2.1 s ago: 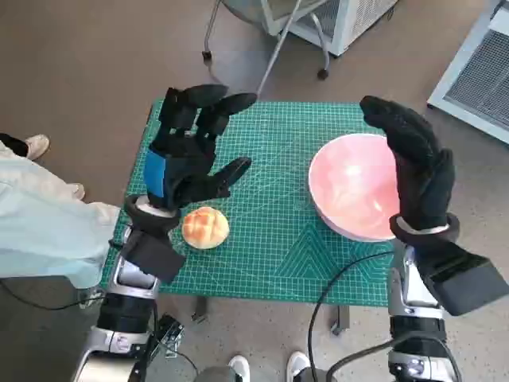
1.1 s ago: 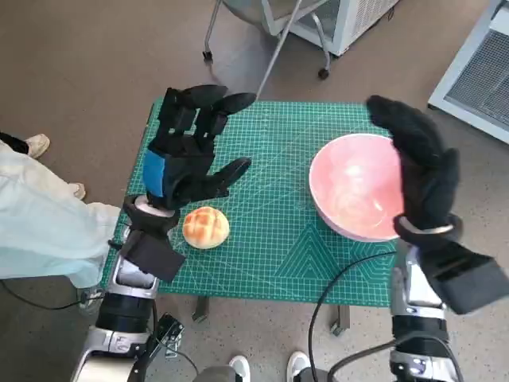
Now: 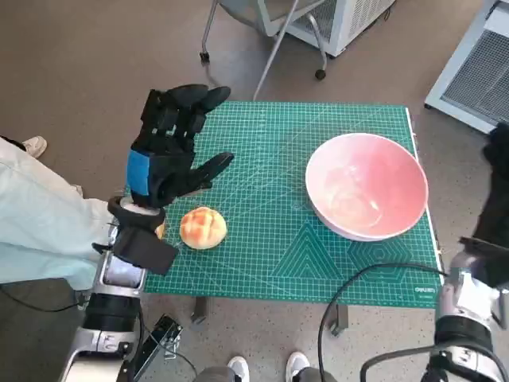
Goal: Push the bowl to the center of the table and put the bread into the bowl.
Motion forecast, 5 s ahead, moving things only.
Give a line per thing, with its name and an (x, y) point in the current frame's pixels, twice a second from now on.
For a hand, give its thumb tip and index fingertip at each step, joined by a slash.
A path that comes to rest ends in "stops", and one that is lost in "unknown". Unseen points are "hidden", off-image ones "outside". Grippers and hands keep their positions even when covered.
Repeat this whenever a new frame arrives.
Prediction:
pink bowl: (370, 188) (353, 187) (337, 186) (315, 184) (293, 181) (284, 180) stops
left: (232, 156)/(229, 91) (227, 159)/(224, 94) (222, 162)/(219, 97) (213, 164)/(209, 99) (202, 170)/(197, 104) (176, 184)/(178, 121) (124, 202)/(140, 143) (107, 215)/(139, 171) (101, 223)/(146, 196) (99, 217)/(153, 200) (111, 231)/(169, 209)
right: (507, 179)/(503, 125) (487, 167)/(469, 127) (466, 155)/(434, 129) (441, 139)/(401, 123) (415, 122)/(375, 110) (408, 112)/(362, 96) (419, 107)/(359, 79) (417, 123)/(349, 84) (414, 139)/(340, 92) (414, 140)/(338, 93) (415, 146)/(341, 99)

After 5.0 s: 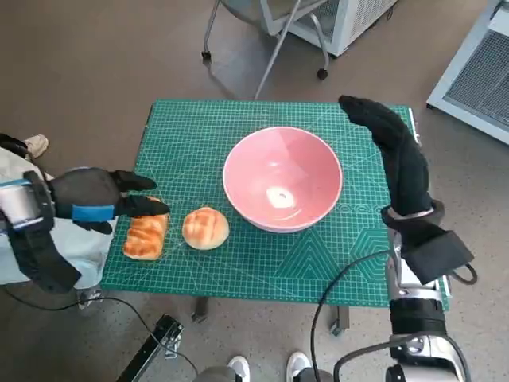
long ridged bread roll: (147, 227) (148, 227) (153, 229) (156, 227) (157, 206) (158, 173) (175, 154) (217, 155) (258, 157) (285, 169) (291, 186)
left: (111, 231)/(169, 209) (122, 242)/(181, 221) (133, 249)/(188, 231) (140, 246)/(183, 237) (142, 223)/(181, 215) (142, 190)/(182, 176) (159, 170)/(201, 151) (202, 171)/(245, 145) (246, 172)/(290, 140) (271, 173)/(319, 132) (250, 172)/(305, 124)
right: (415, 146)/(341, 99) (417, 150)/(345, 102) (419, 154)/(348, 104) (420, 156)/(350, 107) (422, 156)/(352, 106) (425, 156)/(355, 105) (428, 155)/(359, 104) (433, 153)/(363, 104) (437, 152)/(367, 104) (441, 151)/(372, 104) (443, 150)/(375, 104)

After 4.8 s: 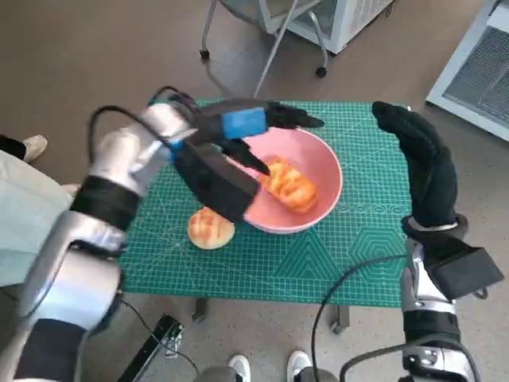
round bread bun: (214, 227) (214, 227) (214, 227) (214, 227) (214, 227) (216, 223) (219, 220) (216, 220) (206, 224) (223, 209) (288, 159)
left: (270, 173)/(323, 124) (221, 170)/(279, 123) (174, 210)/(227, 169) (173, 233)/(225, 197) (182, 247)/(231, 216) (194, 245)/(239, 218) (206, 241)/(244, 218) (209, 239)/(241, 223) (196, 243)/(232, 229) (212, 236)/(254, 213) (280, 189)/(325, 166)
right: (444, 150)/(375, 104) (443, 150)/(374, 104) (438, 150)/(370, 106) (434, 147)/(364, 107) (434, 148)/(363, 108) (440, 150)/(369, 107) (441, 151)/(370, 108) (442, 151)/(371, 109) (442, 151)/(372, 108) (440, 150)/(369, 107) (437, 150)/(365, 109)

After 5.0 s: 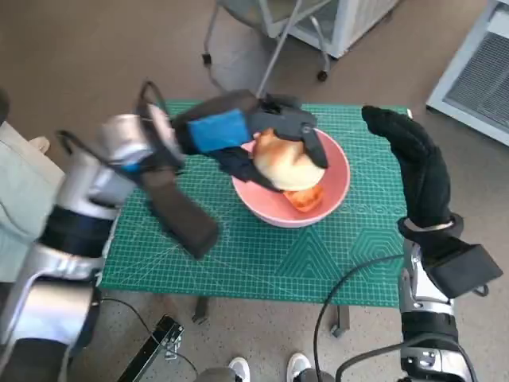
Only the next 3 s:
round bread bun: (288, 159) (291, 161) (278, 173) (269, 184) (268, 193) stops
left: (280, 189)/(325, 166) (289, 186)/(324, 159) (283, 188)/(323, 148) (281, 183)/(324, 138) (282, 164)/(312, 133) (263, 146)/(264, 128) (251, 156)/(243, 142)
right: (437, 150)/(365, 109) (442, 150)/(370, 107) (447, 150)/(374, 108) (452, 148)/(377, 107) (458, 146)/(381, 101) (473, 143)/(392, 86) (473, 140)/(392, 78)

